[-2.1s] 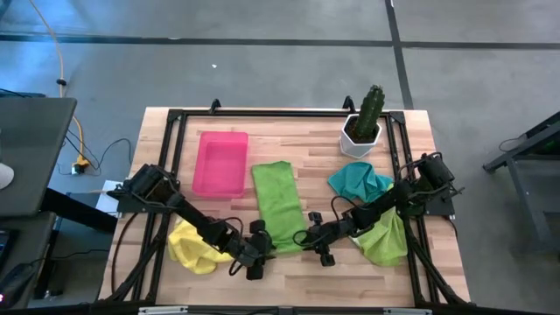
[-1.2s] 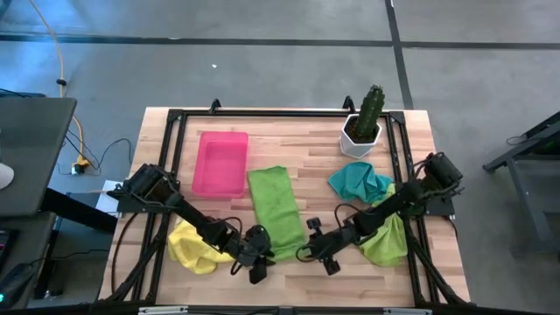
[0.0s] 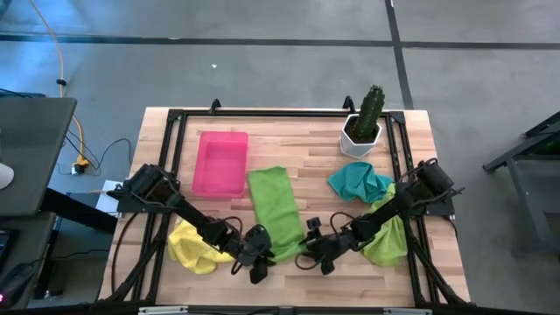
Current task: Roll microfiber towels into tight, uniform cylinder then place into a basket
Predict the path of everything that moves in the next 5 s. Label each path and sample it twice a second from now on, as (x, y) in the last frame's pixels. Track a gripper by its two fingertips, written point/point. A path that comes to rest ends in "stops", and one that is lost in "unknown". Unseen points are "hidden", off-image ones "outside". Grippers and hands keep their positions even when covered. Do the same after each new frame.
robot's right gripper: (302, 253)/(299, 244) (302, 251)/(302, 250) (301, 252)/(301, 252) (298, 237)/(298, 237) (299, 238)/(299, 238) (302, 248)/(302, 248) (299, 249)/(299, 249) (299, 251)/(299, 251) (299, 251)/(299, 251) (300, 253)/(298, 247) (302, 262)/(298, 255)

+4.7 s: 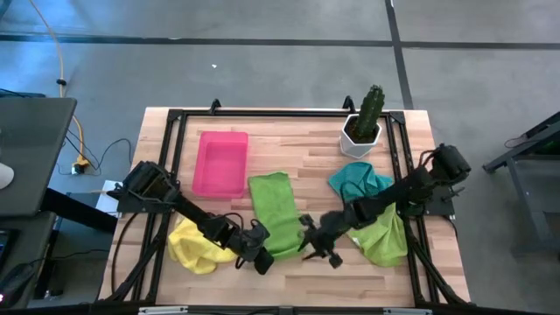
green microfiber towel: (276, 216) (276, 216) (276, 216) (276, 216) (275, 217) (275, 218) (273, 223) (279, 230) stops
robot's left gripper: (267, 264)/(267, 264) (267, 265)/(267, 265) (267, 265)/(267, 265) (268, 265)/(268, 265) (268, 265)/(268, 265) (269, 265)/(269, 265) (271, 271)/(271, 271) (272, 268)/(272, 269) (268, 271)/(267, 273) (274, 260)/(273, 269) (277, 261)/(276, 272)
robot's right gripper: (302, 259)/(298, 252) (302, 264)/(298, 257) (299, 258)/(295, 250) (300, 264)/(297, 256) (298, 255)/(295, 247) (301, 253)/(298, 246) (301, 250)/(300, 247) (306, 264)/(306, 264) (304, 260)/(304, 260) (302, 256)/(302, 256) (302, 255)/(302, 255)

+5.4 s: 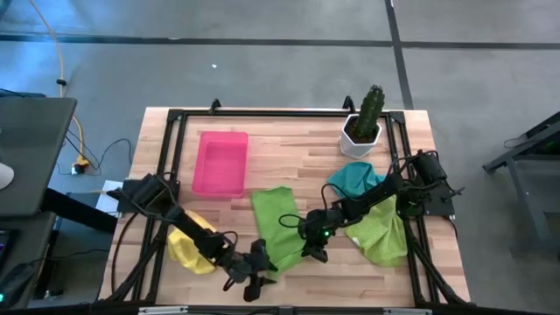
green microfiber towel: (277, 230) (277, 229) (277, 230) (275, 231) (274, 232) (271, 232) (270, 230) (269, 231) stops
robot's left gripper: (277, 272)/(276, 283) (275, 265)/(274, 277) (271, 258)/(270, 269) (273, 271)/(273, 272) (275, 276)/(275, 276) (272, 278)/(272, 278) (266, 271)/(266, 272) stops
robot's right gripper: (302, 255)/(302, 255) (302, 255)/(302, 255) (301, 255)/(301, 254) (301, 255)/(301, 255) (301, 255)/(301, 254) (297, 256)/(297, 255) (297, 254)/(296, 252) (304, 267)/(299, 261) (297, 264)/(293, 257) (296, 269)/(290, 258) (293, 260)/(288, 250)

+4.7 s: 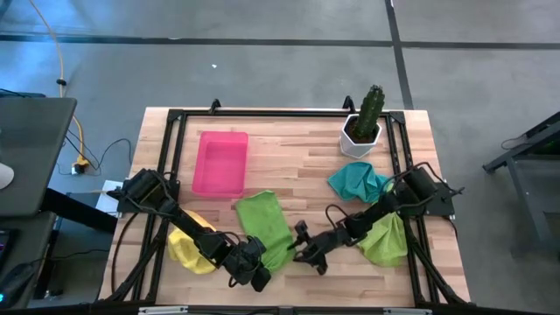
robot's left gripper: (266, 272)/(266, 272) (269, 275)/(269, 275) (270, 271)/(271, 274) (271, 256)/(271, 263) (273, 264)/(273, 272) (273, 260)/(272, 272) (270, 258)/(270, 270) stops
robot's right gripper: (293, 260)/(288, 250) (293, 255)/(291, 249) (297, 261)/(297, 261) (298, 252)/(298, 252) (297, 247)/(297, 247) (295, 245)/(295, 245) (294, 245)/(294, 245) (295, 246)/(293, 241) (299, 255)/(295, 250) (300, 258)/(297, 252) (298, 259)/(292, 247)

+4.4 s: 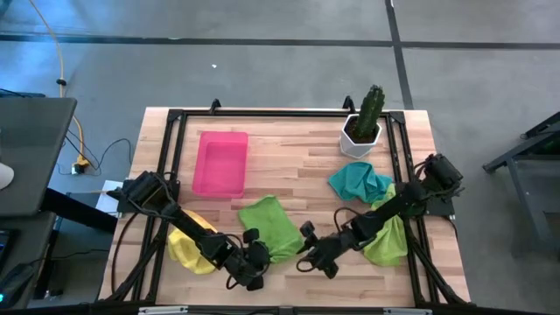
robot's left gripper: (268, 260)/(268, 263) (268, 261)/(268, 263) (269, 262)/(269, 265) (269, 263)/(270, 266) (268, 266)/(268, 269) (266, 265)/(265, 274) (277, 258)/(276, 268) (269, 276)/(266, 286) (280, 255)/(280, 264) (275, 257)/(275, 266) (274, 258)/(275, 266)
robot's right gripper: (300, 259)/(297, 253) (298, 260)/(293, 250) (297, 252)/(292, 241) (297, 248)/(296, 245) (299, 252)/(299, 252) (301, 249)/(301, 248) (303, 248)/(303, 248) (303, 247)/(303, 247) (302, 246)/(302, 245) (301, 244)/(301, 244) (305, 251)/(300, 244)

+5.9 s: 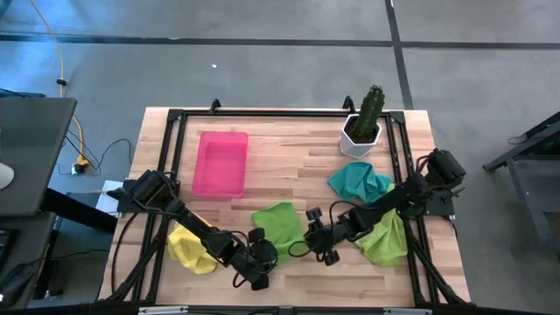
robot's left gripper: (275, 257)/(275, 265) (275, 256)/(276, 265) (275, 257)/(276, 265) (278, 261)/(279, 270) (275, 262)/(275, 271) (273, 259)/(273, 269) (280, 248)/(281, 257) (277, 245)/(278, 253) stops
robot's right gripper: (307, 245)/(304, 237) (305, 251)/(302, 243) (303, 254)/(298, 241) (302, 248)/(300, 240) (303, 248)/(303, 247) (305, 247)/(305, 246) (304, 239)/(304, 239) (304, 239)/(304, 239) (309, 242)/(307, 237) (318, 250)/(314, 243) (305, 248)/(302, 241)

